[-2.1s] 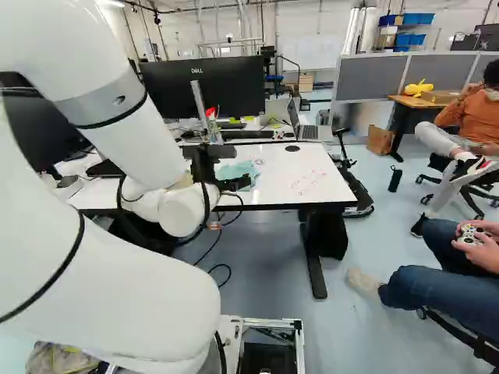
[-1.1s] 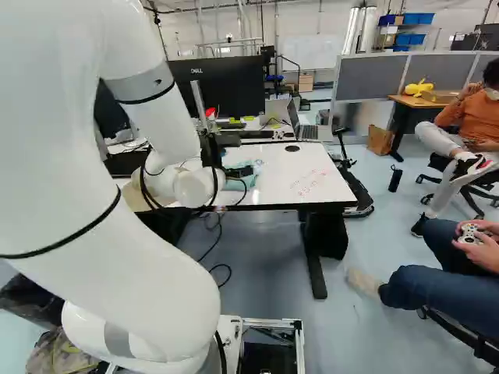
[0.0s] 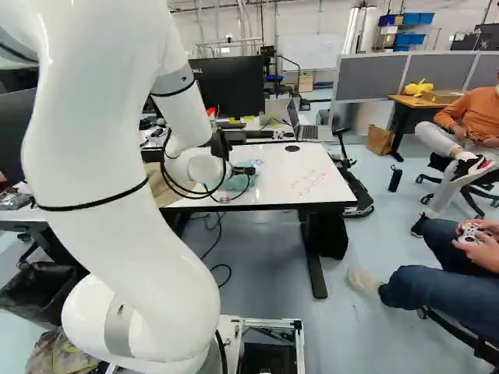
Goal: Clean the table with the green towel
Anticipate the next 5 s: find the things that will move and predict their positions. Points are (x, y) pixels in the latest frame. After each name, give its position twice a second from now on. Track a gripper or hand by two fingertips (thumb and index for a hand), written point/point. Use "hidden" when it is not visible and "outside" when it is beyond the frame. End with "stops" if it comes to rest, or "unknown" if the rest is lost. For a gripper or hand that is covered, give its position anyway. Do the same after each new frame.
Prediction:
green towel: (235, 176) (235, 176) (236, 175) (237, 173) (241, 163) (242, 154) (244, 152) (245, 156) (245, 158) stops
robot's right gripper: (224, 173)/(253, 173) (224, 174)/(253, 174) (235, 174)/(244, 174) (238, 171)/(242, 171) (243, 159)/(247, 159) (244, 150)/(248, 150) (246, 148)/(249, 148) (246, 152)/(250, 152) (246, 158)/(250, 158) stops

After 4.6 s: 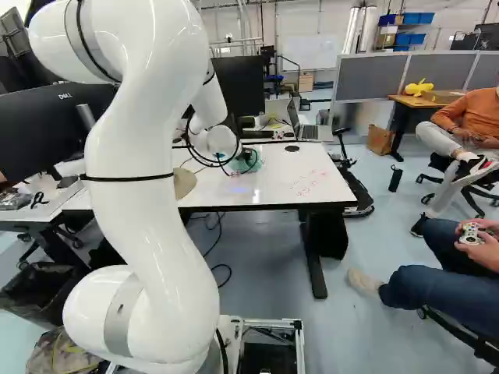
robot's right gripper: (246, 160)/(250, 160) (246, 160)/(250, 160) (246, 161)/(250, 161) (250, 160)/(254, 160) (260, 160)/(264, 161) (255, 163)/(259, 163) (246, 162)/(250, 162) (249, 158)/(253, 158) (257, 157)/(261, 157) (259, 161)/(263, 162) (250, 163)/(254, 164)

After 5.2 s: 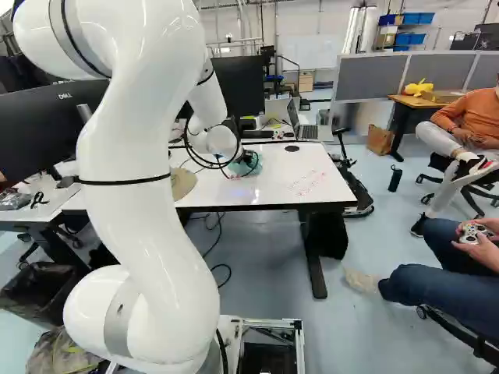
green towel: (245, 162) (242, 162) (240, 162) (238, 162) (235, 168) (236, 169) (245, 163) (255, 156) (261, 154) (262, 155) (263, 158)
robot's right gripper: (247, 163)/(250, 163) (244, 161)/(248, 161) (241, 165)/(245, 165) (240, 160)/(244, 160) (236, 165)/(241, 165) (237, 168)/(241, 168) (248, 156)/(252, 156) (258, 150)/(262, 150) (265, 150)/(268, 150) (265, 153)/(269, 153) (264, 161)/(268, 161)

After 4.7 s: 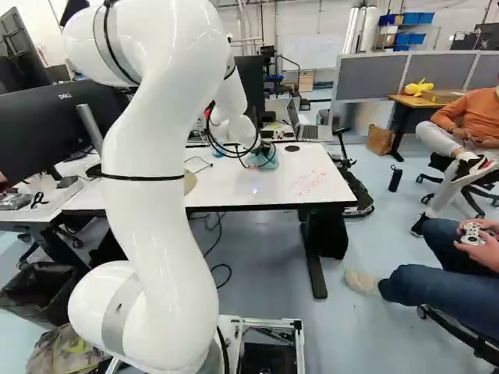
green towel: (263, 156) (263, 159) (263, 159) (263, 158) (258, 154) (251, 157) (245, 160) (246, 164) (255, 166) (263, 163) (264, 158)
robot's right gripper: (264, 156)/(268, 156) (264, 161)/(268, 161) (264, 160)/(268, 161) (265, 157)/(269, 158) (259, 155)/(263, 155) (250, 156)/(254, 156) (246, 161)/(250, 161) (248, 165)/(252, 165) (258, 166)/(262, 166) (267, 164)/(271, 164) (268, 159)/(272, 159)

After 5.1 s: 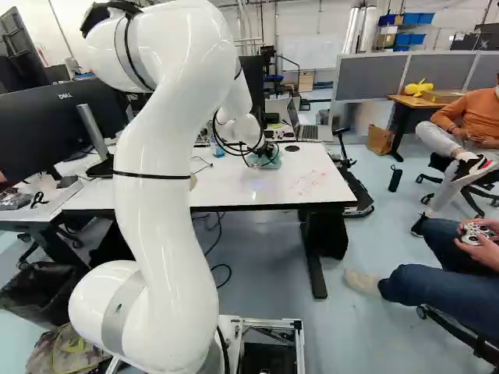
green towel: (264, 157) (260, 154) (249, 155) (243, 157) (244, 163) (250, 165) (251, 166) (245, 169) (238, 171) (237, 172) (242, 173)
human hand on the right: (478, 235)/(454, 241) (480, 235)/(454, 241) (484, 233)/(455, 239) stops
robot's right gripper: (267, 158)/(271, 158) (261, 155)/(264, 155) (251, 155)/(255, 155) (244, 159)/(248, 159) (245, 163)/(249, 163) (254, 165)/(258, 166) (257, 164)/(261, 165) (253, 163)/(257, 163) (240, 169)/(245, 169) (239, 168)/(244, 168) (244, 169)/(249, 169)

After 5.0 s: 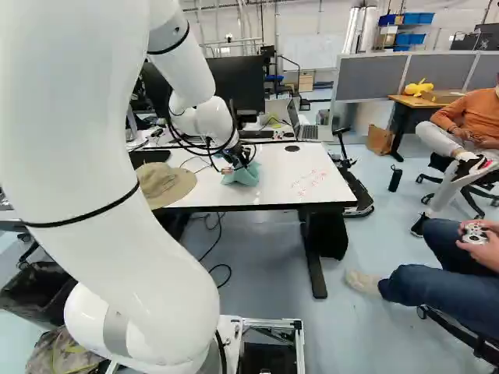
green towel: (242, 173) (253, 174) (266, 174) (278, 173) (290, 171) (297, 171) stops
robot's right gripper: (244, 169)/(249, 169) (255, 170)/(260, 170) (267, 170)/(272, 170) (279, 169)/(283, 170) (292, 165)/(297, 166) (302, 165)/(306, 166) (303, 165)/(307, 166) (302, 168)/(306, 169) (301, 171)/(305, 172) stops

